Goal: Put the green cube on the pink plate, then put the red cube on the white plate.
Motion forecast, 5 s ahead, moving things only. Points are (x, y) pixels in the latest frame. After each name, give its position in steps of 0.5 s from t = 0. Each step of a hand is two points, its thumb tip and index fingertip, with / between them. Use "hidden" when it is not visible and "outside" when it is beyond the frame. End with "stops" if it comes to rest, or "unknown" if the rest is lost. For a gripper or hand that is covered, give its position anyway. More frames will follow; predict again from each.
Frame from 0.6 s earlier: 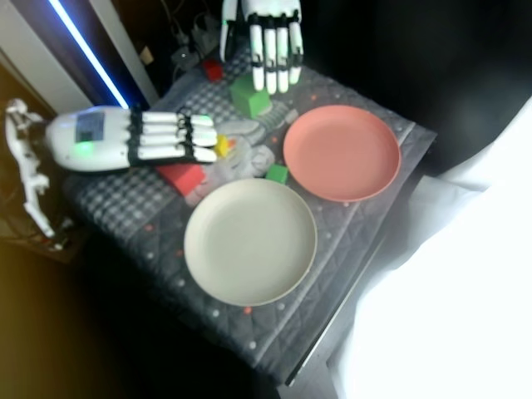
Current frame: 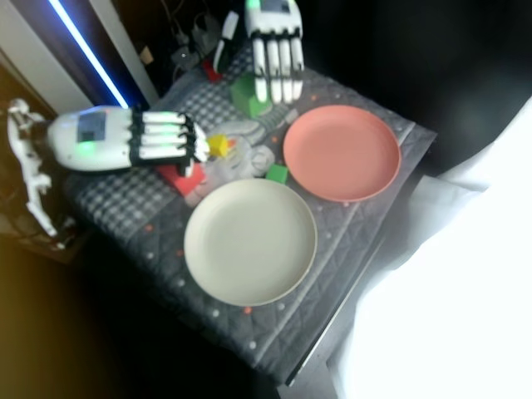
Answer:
large green cube: (250, 95) (254, 94) (259, 93) (295, 77) (330, 100) (341, 124) (334, 139) stops
large red cube: (180, 171) (180, 171) (180, 171) (180, 171) (180, 171) (180, 171) (180, 171) (180, 171) (185, 171) (190, 170) (195, 170)
left robot hand: (175, 137)/(202, 136) (175, 137)/(203, 136) (175, 137)/(204, 136) (177, 137)/(207, 133) (178, 139)/(209, 134) (179, 139)/(211, 134) (179, 139)/(212, 133) (180, 141)/(213, 139) (182, 144)/(213, 145) (183, 148)/(214, 150) (184, 151)/(214, 155)
right robot hand: (216, 71)/(262, 101) (230, 75)/(267, 106) (245, 79)/(272, 111) (278, 63)/(318, 92) (310, 92)/(353, 120) (321, 122)/(364, 147) (296, 123)/(370, 145) (267, 82)/(343, 88) (264, 69)/(336, 69) (267, 65)/(335, 64) (270, 61)/(335, 58)

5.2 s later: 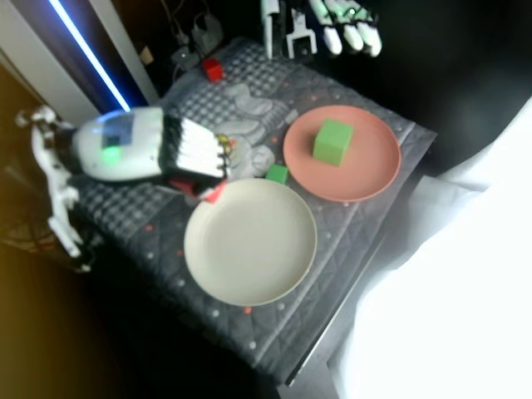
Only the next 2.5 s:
large red cube: (201, 179) (224, 199) (233, 214) (245, 214) (263, 210) (263, 210)
left robot hand: (190, 159)/(222, 165) (211, 176)/(248, 185) (221, 190)/(258, 203) (223, 185)/(287, 188) (218, 137)/(271, 133) outside
right robot hand: (269, 57)/(336, 53) (260, 50)/(324, 32) (251, 41)/(319, 19) (249, 40)/(311, 22) (258, 27)/(323, 3) outside

